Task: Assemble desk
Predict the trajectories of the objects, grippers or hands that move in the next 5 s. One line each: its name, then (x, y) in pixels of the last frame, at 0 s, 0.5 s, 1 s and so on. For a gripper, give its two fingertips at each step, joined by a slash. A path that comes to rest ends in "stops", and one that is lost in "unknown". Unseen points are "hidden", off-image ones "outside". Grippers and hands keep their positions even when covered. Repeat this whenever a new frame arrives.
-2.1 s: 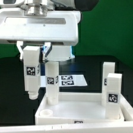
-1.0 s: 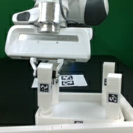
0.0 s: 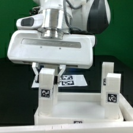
white desk leg: (46, 93) (44, 95) (44, 95) (44, 95) (44, 95) (48, 95) (51, 96) (52, 97) (51, 96) (51, 96) (52, 97)
white desk top with three attached legs: (82, 102) (82, 102) (82, 102) (82, 102) (82, 102) (85, 102) stops
gripper: (41, 83)/(53, 84) (33, 82)/(60, 84) (34, 77)/(63, 77) (31, 83)/(60, 81) (32, 82)/(54, 82) (40, 82)/(50, 84) (48, 82)/(51, 85) (50, 81)/(57, 88) (45, 83)/(68, 87) (40, 83)/(69, 84) (48, 83)/(59, 84)

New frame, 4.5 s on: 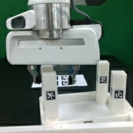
white desk leg: (51, 96) (52, 97) (52, 98) (52, 98) (52, 98) (52, 98) (52, 98) (52, 98) (51, 98) (48, 98) (48, 98)
gripper: (40, 83)/(69, 84) (48, 83)/(59, 84) (57, 84)/(61, 87) (58, 84)/(60, 88) (49, 84)/(67, 88) (40, 84)/(69, 83) (44, 86)/(62, 86) (54, 85)/(62, 88) (55, 86)/(57, 90) (44, 86)/(62, 90) (40, 87)/(63, 89)

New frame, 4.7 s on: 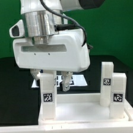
white desk top with three attached legs: (85, 103) (85, 103) (85, 103) (86, 103) (87, 104) (87, 104) (87, 104) (87, 104) (87, 104) stops
gripper: (42, 87)/(62, 90) (35, 88)/(63, 88) (41, 88)/(55, 88) (49, 87)/(56, 90) (54, 87)/(54, 90) (50, 85)/(57, 90) (44, 86)/(64, 90) (37, 88)/(64, 88) (45, 87)/(55, 88) (45, 86)/(47, 89) (52, 86)/(47, 90)

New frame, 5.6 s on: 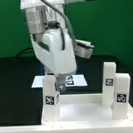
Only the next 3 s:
gripper: (51, 82)/(58, 90) (46, 83)/(63, 88) (44, 85)/(59, 86) (45, 84)/(52, 87) (47, 83)/(46, 87) (48, 82)/(44, 87) (53, 73)/(44, 81)

